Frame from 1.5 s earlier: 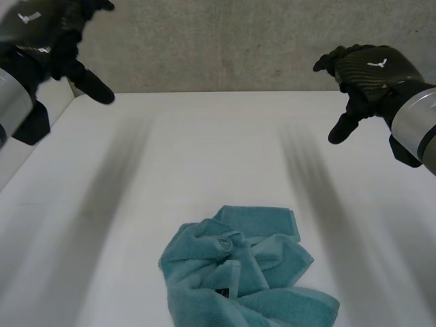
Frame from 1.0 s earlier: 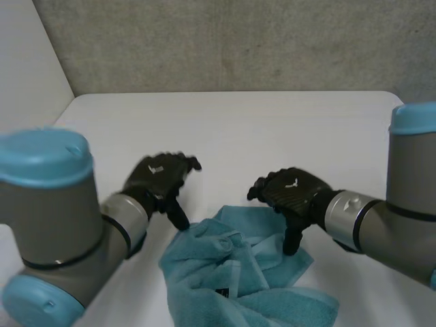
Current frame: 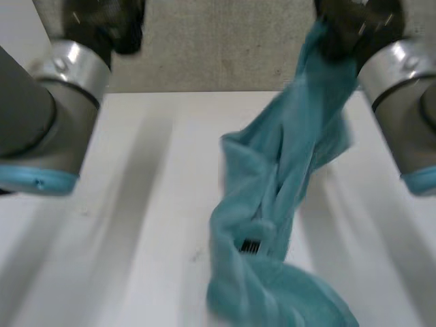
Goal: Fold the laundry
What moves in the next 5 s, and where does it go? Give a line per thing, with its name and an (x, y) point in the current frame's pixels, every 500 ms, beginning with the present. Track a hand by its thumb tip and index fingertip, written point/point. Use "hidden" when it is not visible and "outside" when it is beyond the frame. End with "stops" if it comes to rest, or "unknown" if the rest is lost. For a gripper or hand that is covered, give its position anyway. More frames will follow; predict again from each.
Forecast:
teal towel: (283, 191) (287, 181) (291, 171) (289, 165) (262, 175) (235, 185) (230, 193) (236, 196) (237, 196) (232, 193) (226, 189)
left gloved robot hand: (128, 49)/(136, 37) (172, 100)/(178, 87) (216, 152)/(220, 136) (244, 191)/(248, 171) (211, 180)/(219, 152) (178, 170)/(191, 132) (188, 178)/(199, 129) (204, 195)/(211, 147) (183, 205)/(188, 181) (171, 186)/(173, 167) (157, 166)/(159, 144)
right gloved robot hand: (328, 53)/(322, 27) outside outside outside outside (329, 173)/(320, 131) (329, 186)/(317, 143) (329, 201)/(314, 157) (326, 206)/(311, 162) (282, 224)/(268, 174) (247, 223)/(245, 191)

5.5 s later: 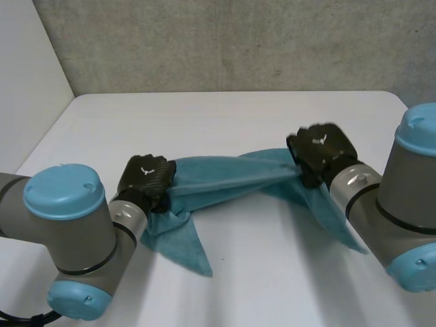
teal towel: (242, 192) (225, 106) (239, 110) (253, 115) (269, 112) (290, 109) (284, 119) (245, 168) (217, 127) (210, 63) (217, 140)
left gloved robot hand: (163, 208)/(170, 185) (124, 42)/(131, 29) (132, 99)/(138, 82) (139, 156)/(145, 135) (149, 206)/(155, 181) (171, 214)/(179, 177) (168, 199)/(172, 175) (121, 183)/(126, 166) (92, 174)/(98, 161) outside (88, 153)/(93, 136)
right gloved robot hand: (307, 183)/(296, 162) (320, 14)/(312, 0) (324, 21)/(317, 5) (328, 29)/(322, 10) (335, 24)/(330, 3) (346, 6)/(339, 0) (357, 27)/(346, 19) (373, 129)/(355, 114) (383, 191)/(361, 170) outside (358, 152)/(351, 132)

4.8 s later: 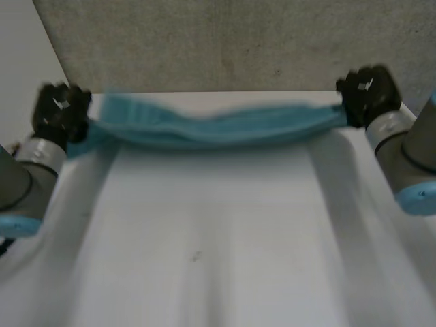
teal towel: (208, 127) (232, 160) (230, 167) (230, 166) (229, 165) (229, 166) (231, 171) (233, 176) (235, 181) (236, 180) (250, 182)
left gloved robot hand: (82, 135)/(87, 119) (97, 180)/(103, 162) (104, 187)/(109, 166) (76, 172)/(83, 151) (49, 156)/(56, 137) (32, 145)/(41, 125) (53, 155)/(67, 123) (75, 165)/(93, 121) (96, 180)/(116, 125) (111, 207)/(123, 148) (111, 208)/(123, 149)
right gloved robot hand: (353, 123)/(344, 104) (367, 196)/(360, 174) (379, 198)/(373, 184) outside outside outside outside outside (398, 168)/(389, 119) (396, 210)/(386, 181) (414, 188)/(408, 171)

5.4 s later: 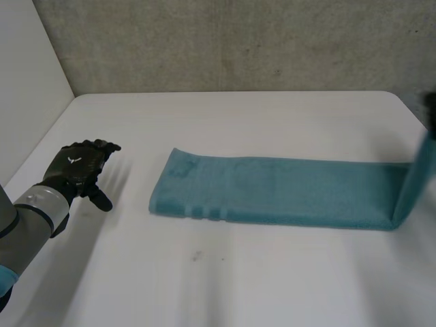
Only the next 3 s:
teal towel: (293, 191) (242, 187) (248, 190) (232, 187) (220, 186) stops
left gloved robot hand: (108, 208)/(120, 149) (109, 209)/(121, 149) (148, 196)/(166, 135) (152, 184)/(169, 121) (178, 181)/(193, 119) (191, 182)/(206, 122) (181, 183)/(196, 123)
right gloved robot hand: (433, 138)/(428, 119) (181, 207)/(155, 181) (285, 209)/(275, 184) (240, 214)/(224, 188) (219, 186)/(203, 141) (255, 164)/(246, 110) (266, 163)/(258, 113)

